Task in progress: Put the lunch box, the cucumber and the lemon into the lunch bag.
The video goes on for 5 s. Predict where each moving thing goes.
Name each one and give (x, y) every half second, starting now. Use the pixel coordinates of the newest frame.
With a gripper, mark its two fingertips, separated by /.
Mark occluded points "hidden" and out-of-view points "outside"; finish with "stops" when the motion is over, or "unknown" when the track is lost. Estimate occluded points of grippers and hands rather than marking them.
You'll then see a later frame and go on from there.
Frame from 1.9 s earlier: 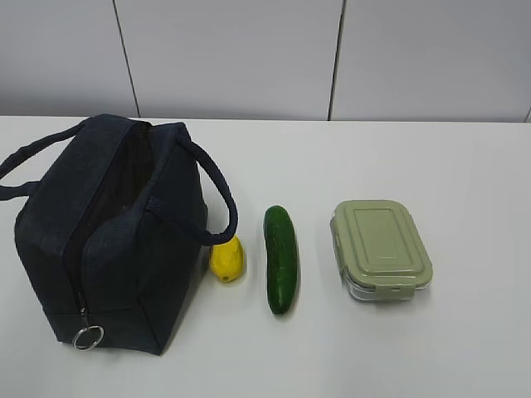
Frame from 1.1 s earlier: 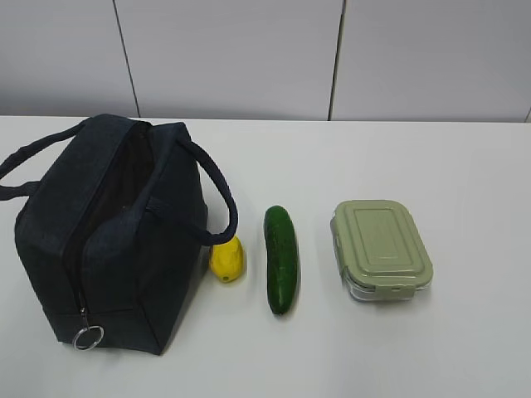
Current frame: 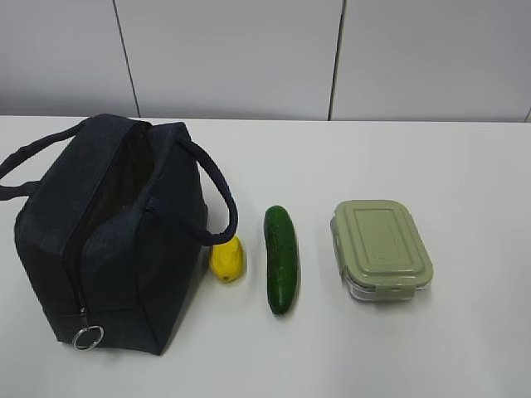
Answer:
robot's right gripper: outside (474, 271)/(517, 269) (412, 214)/(440, 225) (459, 202)/(475, 217) (455, 210)/(470, 223) (440, 221)/(461, 239) (426, 225)/(444, 243) (407, 231)/(425, 247) (400, 240)/(418, 257) (389, 242)/(407, 259) (388, 242)/(406, 259)

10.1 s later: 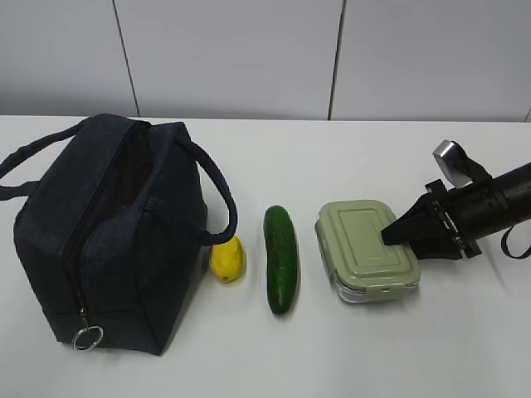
green-lidded lunch box: (368, 250) (367, 249) (370, 246) (374, 244) (374, 243) (374, 243) (374, 243) (374, 243) (374, 243) (374, 236) (375, 221)
robot's right gripper: (389, 242)/(401, 256) (389, 241)/(401, 256) (391, 238)/(403, 252) (394, 233)/(408, 247) (395, 233)/(408, 247) (395, 233)/(408, 247) (395, 233)/(408, 247) (395, 233)/(408, 247) (395, 232)/(408, 246) (395, 230)/(408, 244) (396, 226)/(409, 240)

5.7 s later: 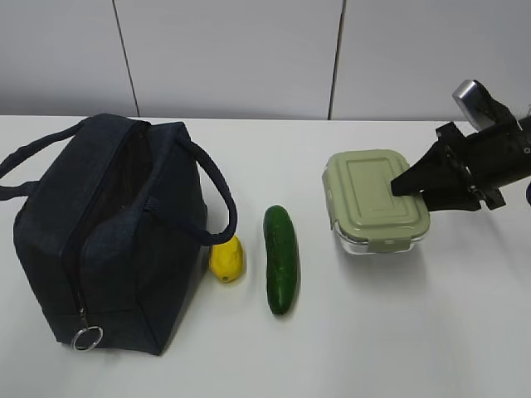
green-lidded lunch box: (376, 201) (351, 178) (338, 128) (299, 101) (248, 72) (222, 73) (196, 69) (194, 80) (205, 109) (198, 128) (187, 139)
dark navy lunch bag: (113, 235) (113, 235) (113, 235) (113, 235) (113, 235) (114, 234) (117, 217) (137, 190) (126, 177) (132, 174) (146, 174)
robot's left gripper: outside outside outside outside (3, 160)/(33, 157) (49, 185)/(71, 182) (78, 158)/(78, 158) (105, 119)/(106, 118) (115, 106)/(115, 106) (126, 88)/(126, 87) (136, 82)/(136, 82)
robot's right gripper: (396, 190)/(410, 204) (371, 166)/(385, 181) (362, 117)/(374, 136) (325, 91)/(336, 113) (278, 64)/(290, 88) (258, 60)/(271, 86) (231, 51)/(245, 79) (231, 57)/(246, 83) (238, 105)/(254, 125) (227, 126)/(244, 144) (205, 121)/(222, 141)

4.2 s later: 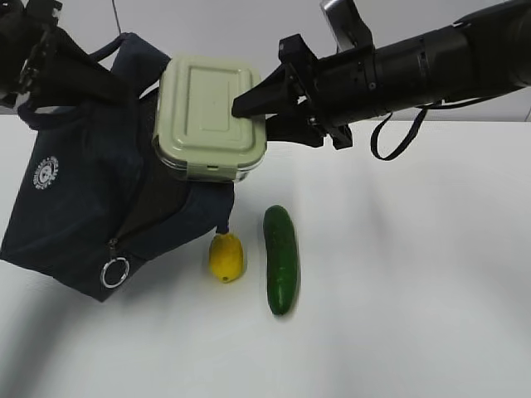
green-lidded lunch box: (210, 119) (192, 132) (185, 142) (182, 150) (180, 162) (175, 172) (170, 180) (165, 188) (163, 190) (162, 192) (163, 195)
dark navy lunch bag: (119, 172) (139, 174) (149, 174) (161, 177) (170, 182) (170, 187) (167, 192) (164, 196) stops
robot's left gripper: (121, 96)/(121, 96) (130, 89)/(130, 89) (139, 82)/(139, 82) (161, 96)/(162, 96) (169, 106)/(169, 105) (174, 124)/(174, 123) (175, 127)/(175, 126) (175, 127)/(176, 127) (176, 125)/(176, 125) stops
robot's right gripper: (239, 112)/(255, 131) (217, 124)/(234, 143) (205, 128)/(221, 147) (212, 134)/(229, 150) (200, 157)/(218, 172) (203, 172)/(220, 187) (196, 179)/(212, 194) (185, 180)/(202, 195) (185, 176)/(201, 191) stops

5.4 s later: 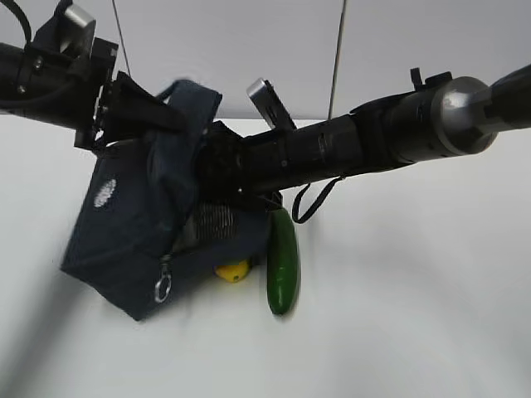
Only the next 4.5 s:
green-lidded lunch box: (167, 207) (169, 215) (172, 224) (172, 226) (170, 228) (162, 228) (150, 226) (146, 225) stops
dark navy lunch bag: (165, 203) (167, 203) (169, 203) (166, 205) (163, 208) (151, 209) (138, 207) (134, 207) stops
robot's left gripper: (177, 123)/(177, 123) (177, 124)/(178, 124) (177, 125)/(178, 124) (165, 123)/(165, 122) (158, 145)/(158, 145) (123, 150)/(124, 149) (92, 155)/(92, 155) (79, 167)/(79, 166) stops
robot's right gripper: (178, 176)/(198, 194) (175, 176)/(193, 194) (197, 175)/(213, 191) (216, 174)/(236, 183) (267, 178)/(290, 180) (308, 208)/(335, 205) (311, 216)/(342, 213) (287, 203)/(317, 205) (273, 223)/(308, 227) (269, 233)/(303, 237)

